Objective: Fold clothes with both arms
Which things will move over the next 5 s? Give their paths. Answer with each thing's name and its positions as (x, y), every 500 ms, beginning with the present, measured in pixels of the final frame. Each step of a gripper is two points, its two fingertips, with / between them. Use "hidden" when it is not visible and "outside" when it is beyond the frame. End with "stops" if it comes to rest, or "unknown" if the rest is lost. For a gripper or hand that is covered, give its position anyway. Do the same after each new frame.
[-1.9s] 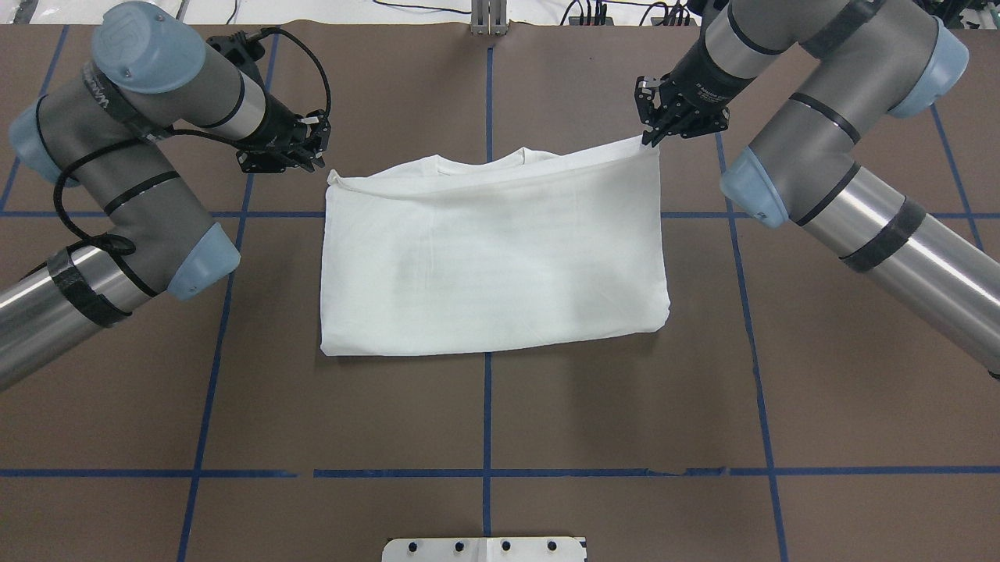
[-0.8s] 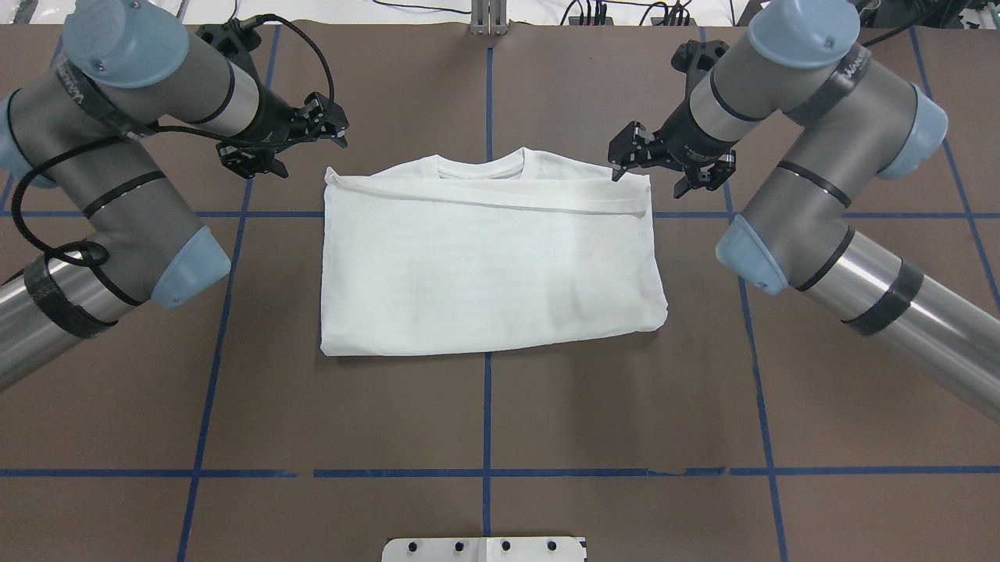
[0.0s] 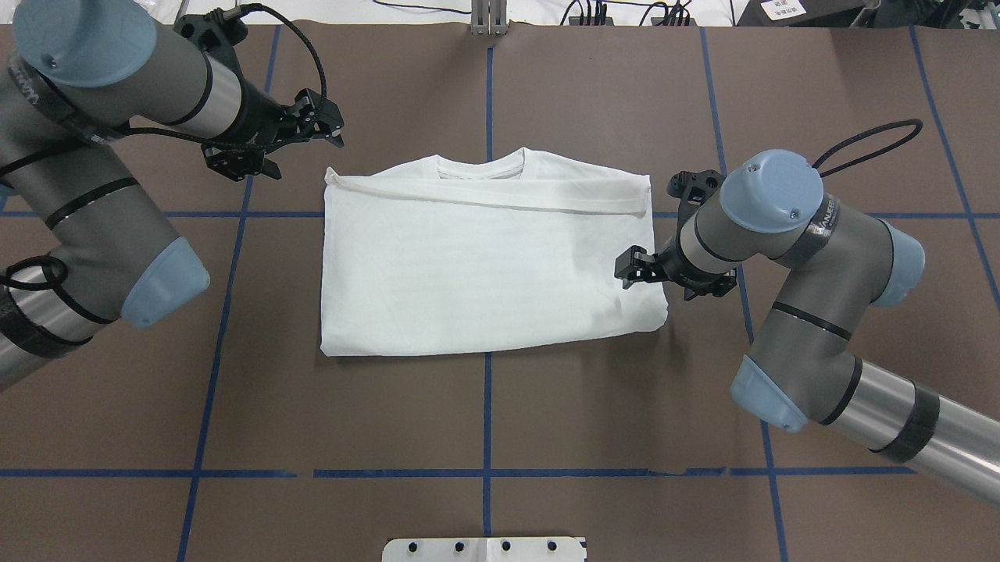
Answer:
white T-shirt: (492, 256) (492, 256) (492, 256) (492, 256) (554, 274) (622, 323) (669, 401) stops
robot's left gripper: (280, 172)/(338, 143) (281, 172)/(338, 144) (281, 172)/(339, 143) (280, 170)/(338, 141) (281, 169)/(338, 141) (281, 168)/(339, 139) (284, 166)/(342, 137) (305, 191)/(364, 165) (375, 303)/(432, 274) (439, 395)/(492, 360) (454, 403)/(505, 371)
robot's right gripper: (626, 283)/(682, 294) (627, 306)/(680, 315) (637, 314)/(660, 317) (656, 296)/(657, 296) (729, 309)/(730, 309) (794, 406)/(795, 406) (820, 557)/(822, 557) (762, 543)/(810, 543) (713, 354)/(777, 367) (705, 277)/(768, 296) (703, 272)/(765, 290)

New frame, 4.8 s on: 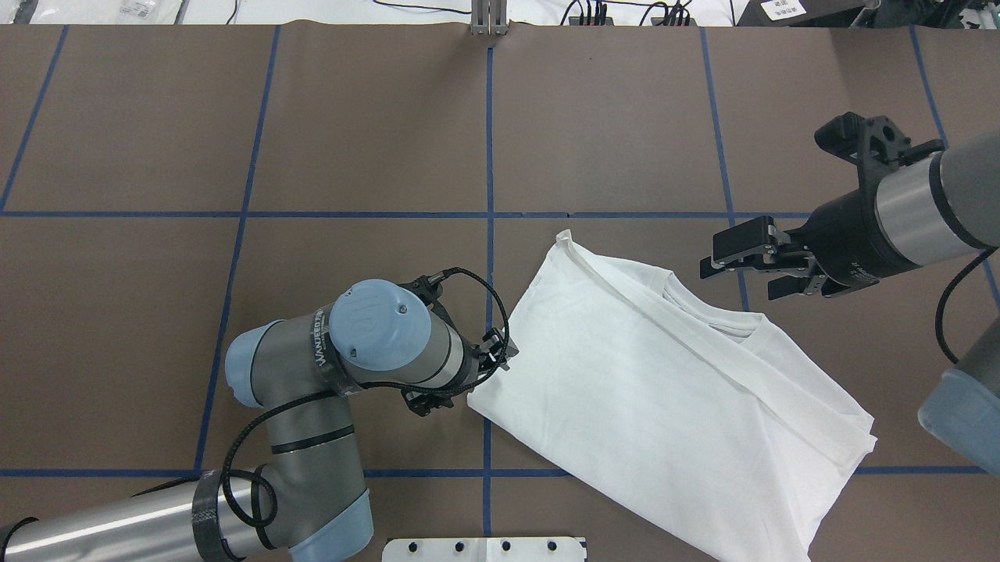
white T-shirt: (670, 403) (670, 403) (670, 403) (672, 398) (641, 374) (569, 330) (512, 289) (503, 260) stops
robot's left gripper: (452, 399)/(503, 366) (458, 415)/(509, 383) (473, 415)/(502, 397) (492, 400)/(492, 400) (466, 339)/(467, 339) (403, 227)/(403, 227) (403, 150)/(403, 150) (422, 114)/(422, 114) (387, 108)/(418, 96) (330, 146)/(378, 130) (281, 191)/(336, 176)
robot's right gripper: (703, 272)/(765, 291) (703, 272)/(765, 291) (704, 273)/(766, 292) (705, 274)/(768, 293) (705, 272)/(768, 291) (698, 257)/(760, 277) (685, 247)/(747, 266) (685, 247)/(746, 266) (678, 254)/(740, 272) (622, 261)/(688, 274) (560, 247)/(622, 252)

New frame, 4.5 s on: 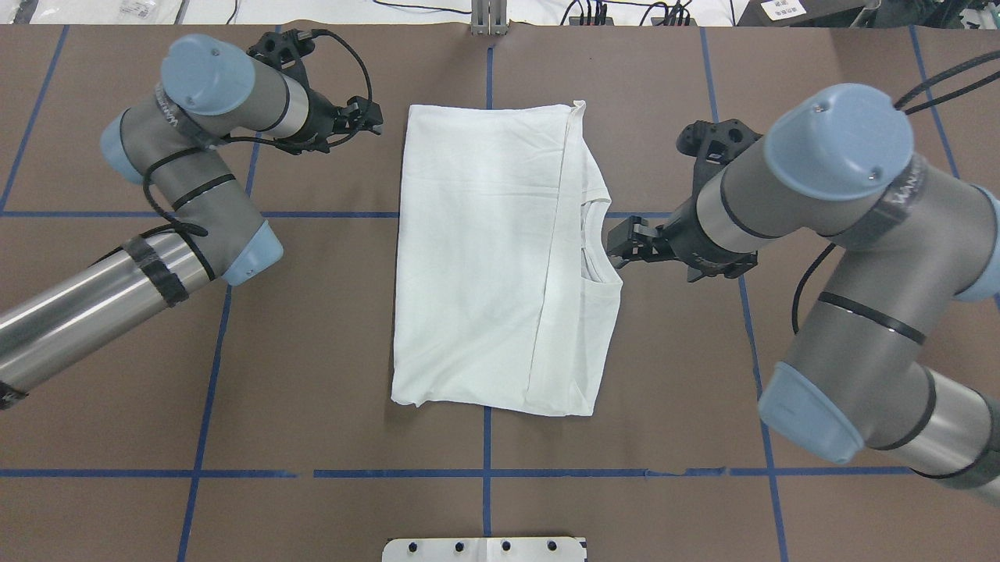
robot's left gripper: (328, 148)/(376, 132) (280, 193)/(335, 177) (249, 224)/(308, 209) (247, 227)/(305, 212) (247, 228)/(305, 213) (247, 228)/(306, 213) (252, 232)/(310, 217) (257, 236)/(315, 221) (263, 242)/(322, 228) stops
robot's right gripper: (620, 261)/(686, 273) (558, 247)/(620, 251) (531, 252)/(588, 252) (532, 280)/(588, 276) (543, 288)/(598, 284) (550, 292)/(606, 286) (572, 296)/(627, 287) (634, 301)/(692, 288) (635, 300)/(694, 287) (582, 337)/(642, 320) (557, 383)/(613, 358)

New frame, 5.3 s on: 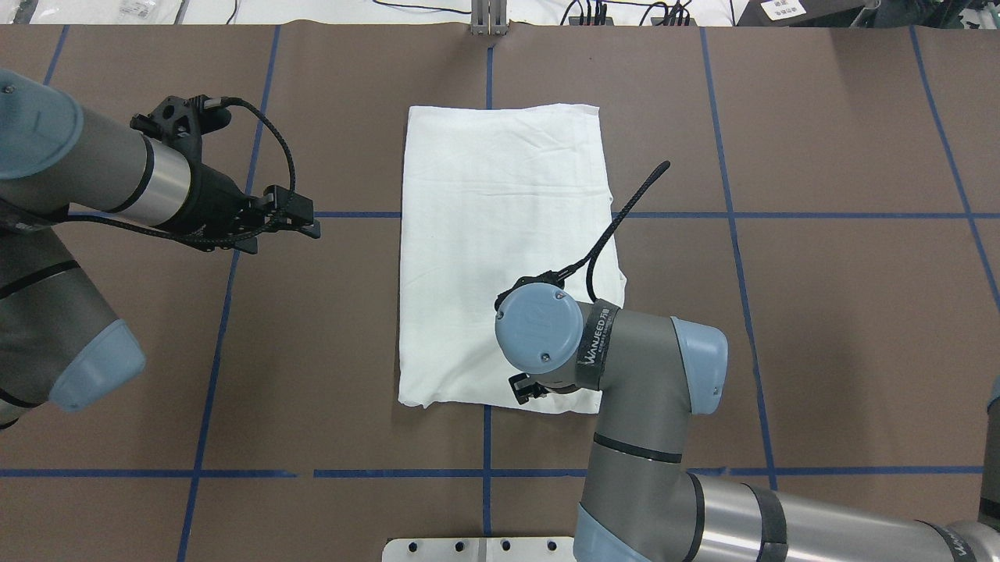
robot's left gripper: (259, 246)/(317, 232) (258, 248)/(315, 234) (261, 246)/(318, 232) (261, 247)/(319, 232) (271, 259)/(328, 245) (345, 351)/(402, 332) (390, 362)/(443, 343) (396, 378)/(448, 357) (405, 400)/(452, 381) (407, 402)/(446, 386) (406, 402)/(444, 387)
robot's right gripper: (546, 389)/(601, 363) (541, 384)/(593, 358) (560, 387)/(613, 361) (600, 392)/(655, 366) (602, 387)/(660, 362) (572, 349)/(636, 333) (568, 329)/(635, 318) stops

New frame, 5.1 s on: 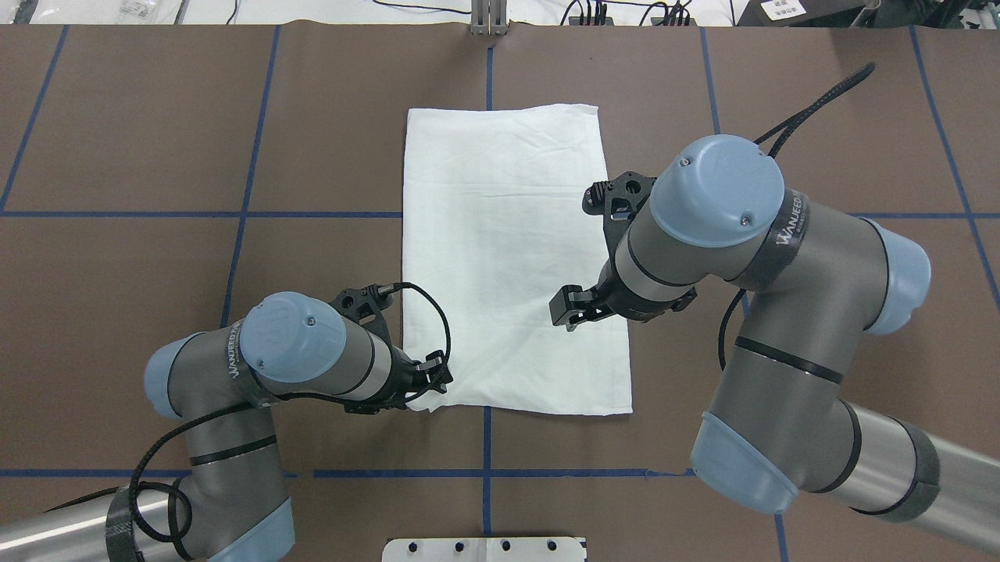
robot's left gripper: (406, 402)/(443, 387) (412, 401)/(439, 390) (431, 395)/(432, 394) stops
robot's right gripper: (571, 324)/(638, 316) (572, 324)/(639, 316) (572, 324)/(639, 318) (559, 344)/(626, 357) (566, 365)/(626, 392) (575, 370)/(633, 398) (575, 387)/(631, 414) (575, 391)/(630, 418) (576, 392)/(630, 418) (584, 397)/(618, 414) (591, 403)/(596, 405)

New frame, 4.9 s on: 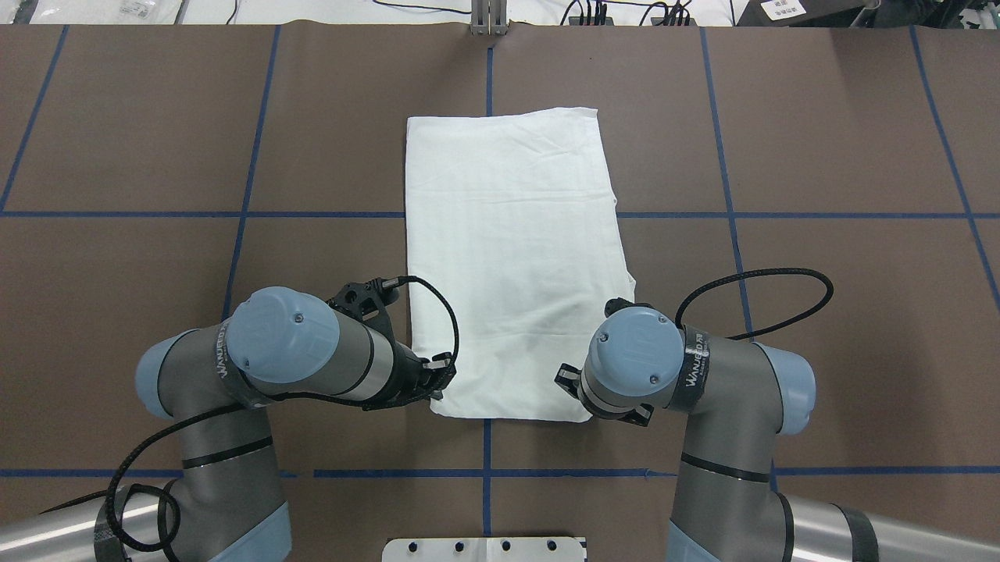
white T-shirt: (514, 267) (513, 266) (506, 304) (498, 347) (491, 350) (494, 304) (491, 295) (485, 290) (483, 286) stops
robot's left gripper: (437, 393)/(438, 393) (437, 394)/(439, 393) (435, 409)/(437, 408) (429, 509)/(430, 508) (419, 475)/(420, 474) (386, 341)/(388, 340) (385, 263)/(387, 262) (385, 243)/(386, 243) (381, 235)/(386, 231) (348, 228)/(387, 201) (271, 209)/(324, 183)
robot's right gripper: (593, 404)/(598, 406) (578, 391)/(582, 393) (582, 401)/(586, 404) (606, 478)/(611, 481) (579, 410)/(584, 413) (572, 287)/(577, 289) (552, 229)/(556, 232) (544, 218)/(548, 220) (539, 214)/(548, 220) (537, 190)/(578, 216) (570, 160)/(626, 186)

